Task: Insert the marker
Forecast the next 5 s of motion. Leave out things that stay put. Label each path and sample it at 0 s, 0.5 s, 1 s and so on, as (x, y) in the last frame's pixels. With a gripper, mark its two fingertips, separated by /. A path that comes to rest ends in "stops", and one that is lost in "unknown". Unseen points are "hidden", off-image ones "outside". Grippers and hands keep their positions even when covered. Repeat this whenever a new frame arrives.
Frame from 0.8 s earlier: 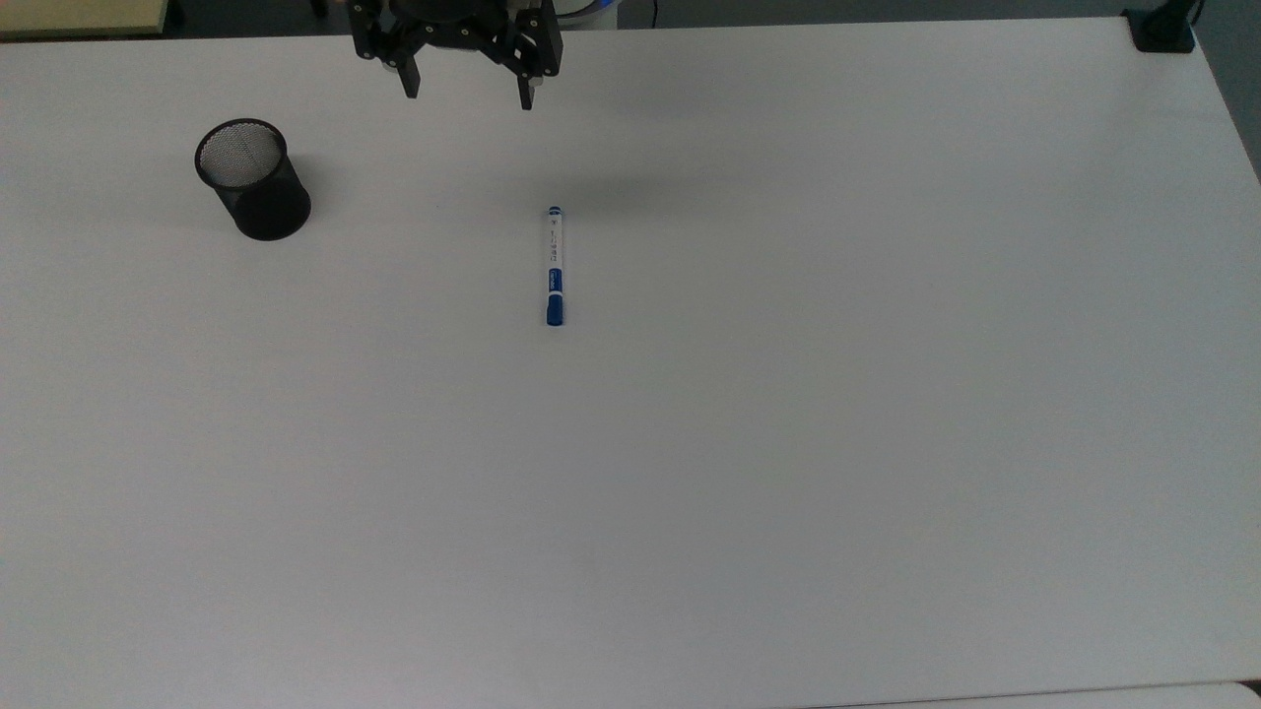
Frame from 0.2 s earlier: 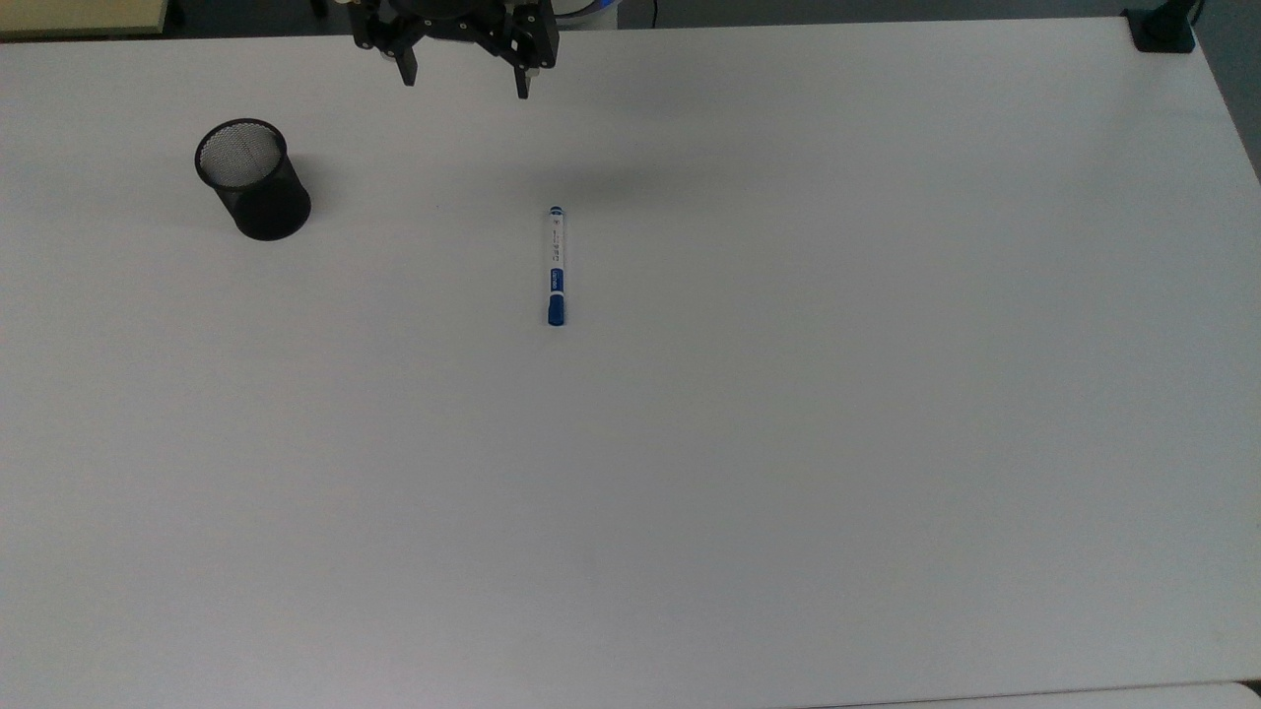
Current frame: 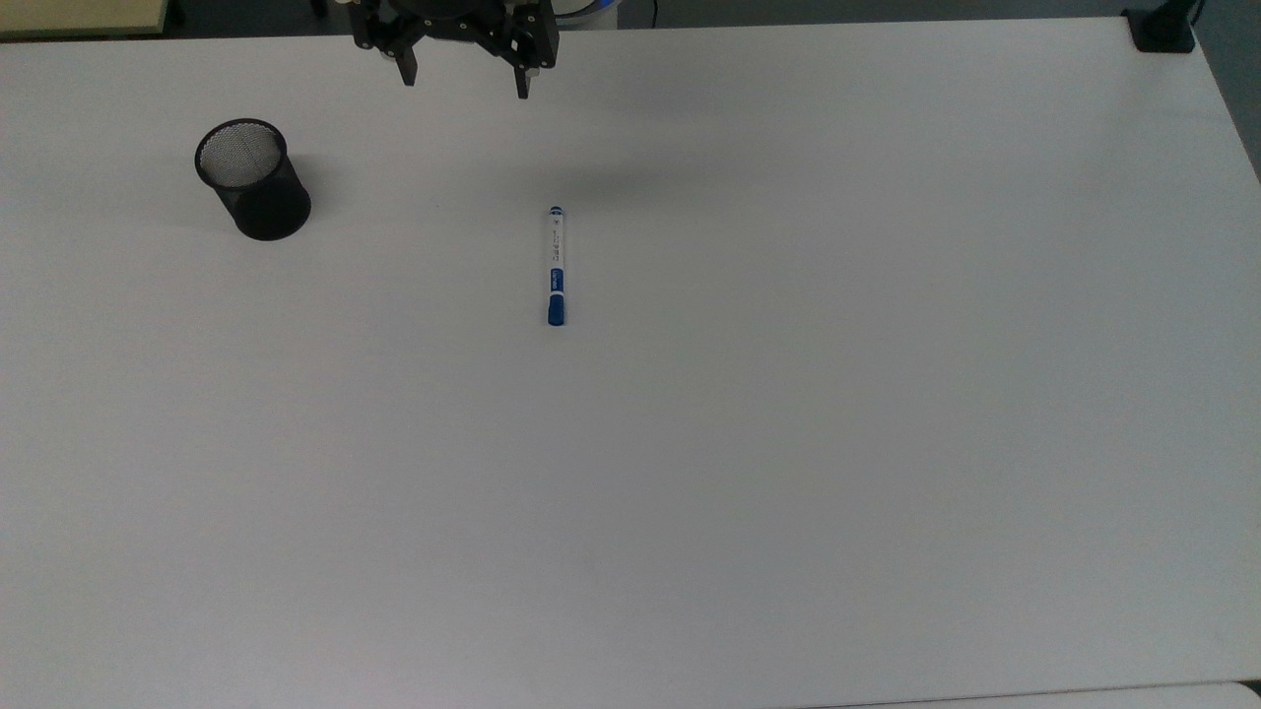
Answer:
blue and white marker: (556, 266) (556, 266) (556, 266) (556, 266) (556, 266) (561, 266) (562, 261) (531, 202) (417, 153) (281, 135) (187, 136)
black robot gripper: (410, 83)/(522, 96) (427, 130)/(537, 142) (453, 188)/(561, 196) (495, 251)/(596, 257) (517, 293)/(603, 297) (543, 307)/(582, 308) (551, 306)/(572, 306) (518, 245)/(541, 247) (397, 196)/(424, 199) (252, 177)/(278, 184) (150, 169)/(175, 179)

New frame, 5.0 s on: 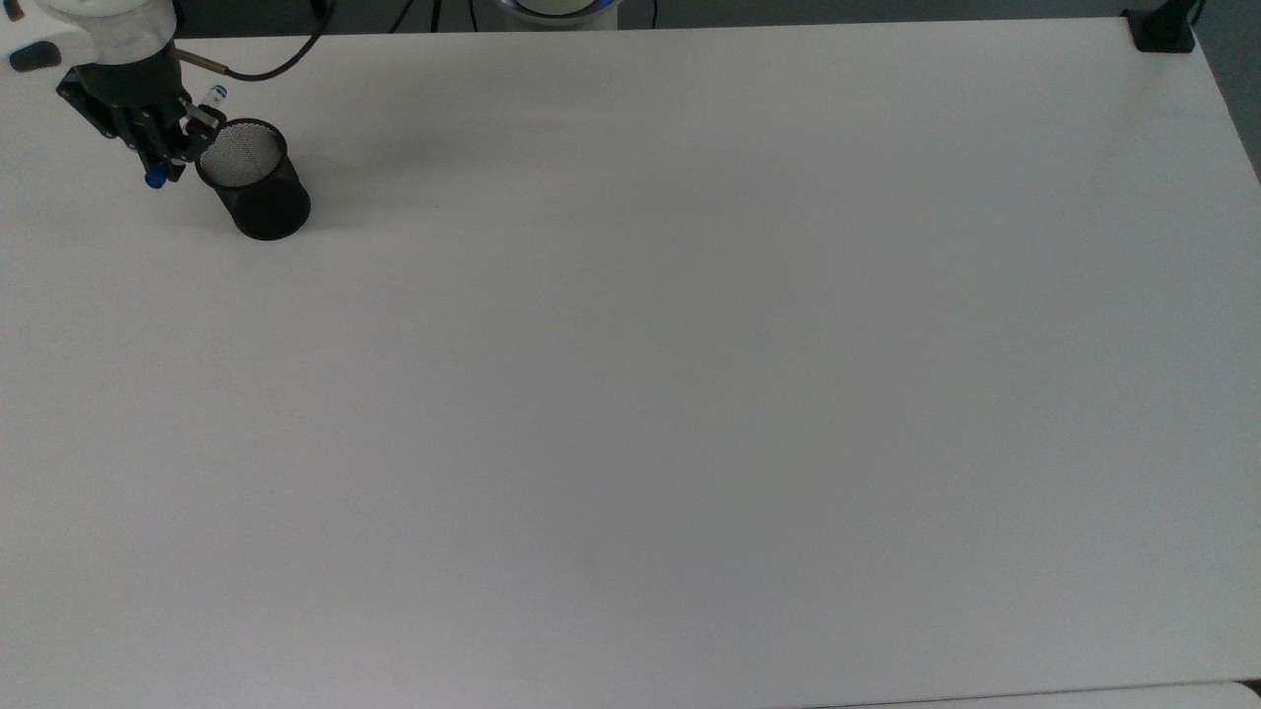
blue and white marker: (187, 136) (174, 147) (188, 154) (210, 165) (207, 166) (205, 174) (207, 180) (237, 196) (254, 205) stops
black robot gripper: (150, 169)/(175, 179) (135, 177)/(160, 187) (148, 185)/(174, 195) (170, 199)/(196, 209) (166, 200)/(191, 209) (161, 205)/(187, 216) (163, 210)/(189, 222) (163, 208)/(203, 224) (151, 195)/(232, 225) (200, 174)/(301, 208) (325, 138)/(435, 160)

